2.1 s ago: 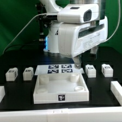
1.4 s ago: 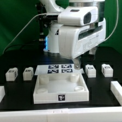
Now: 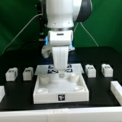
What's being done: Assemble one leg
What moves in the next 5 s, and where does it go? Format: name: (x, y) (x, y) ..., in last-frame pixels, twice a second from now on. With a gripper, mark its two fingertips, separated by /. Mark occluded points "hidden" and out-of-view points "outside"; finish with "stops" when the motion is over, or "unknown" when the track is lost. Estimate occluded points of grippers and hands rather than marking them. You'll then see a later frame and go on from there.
white square tabletop: (61, 88) (61, 88) (60, 88) (59, 89) (57, 89) (76, 93) (91, 97) stops
gripper: (62, 76)/(62, 69) (58, 82)/(59, 75) (59, 79)/(59, 78) (59, 79)/(59, 78) (59, 79)/(59, 78) (73, 83)/(73, 82) (86, 87)/(86, 86) (86, 88)/(85, 86) (87, 91)/(84, 83) stops

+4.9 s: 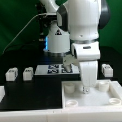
gripper: (87, 92)/(84, 83) (94, 77)/(98, 70) (103, 71)/(119, 67) (102, 70)/(120, 67) (102, 65)/(120, 63) (102, 66)/(119, 64) (101, 67)/(117, 67) (100, 69)/(116, 69) (104, 69)/(112, 69) stops

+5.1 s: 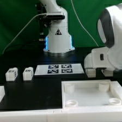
white table leg: (107, 70) (108, 56) (108, 50) (107, 45) (105, 45) (109, 51) (114, 64) (115, 72) (116, 79) (117, 86) (117, 88)
gripper: (104, 68)/(112, 68) (105, 55)/(113, 54) (101, 39)/(110, 38) (102, 40)/(111, 39) (99, 39)/(110, 38) (101, 42)/(111, 41) (106, 60)/(117, 59) (108, 73)/(118, 71) (108, 75)/(119, 74) (110, 78)/(121, 77) (108, 82)/(118, 80)

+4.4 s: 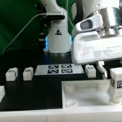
white table leg: (117, 85) (117, 87) (116, 90) stops
gripper: (110, 78)/(121, 76) (108, 81)/(119, 79) (109, 84)/(120, 82) (104, 85)/outside (102, 85)/outside (102, 85)/outside (101, 72)/outside (105, 67)/outside (104, 71)/outside (103, 80)/outside (102, 86)/outside

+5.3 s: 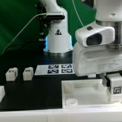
gripper: (107, 86)/outside (109, 85)/(121, 84) (110, 85)/(121, 86) (110, 84)/(120, 87) (121, 83)/outside (115, 82)/outside (104, 85)/outside (103, 86)/outside (111, 85)/outside (112, 85)/(119, 89) (115, 84)/(119, 90)

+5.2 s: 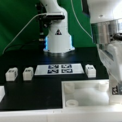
gripper: (114, 83)/(121, 92) (106, 85)/outside (104, 88)/outside (111, 87)/outside (113, 87)/(120, 90) (117, 87)/(119, 91) (110, 86)/outside (106, 87)/outside (111, 87)/outside (113, 86)/outside (118, 87)/(121, 91)

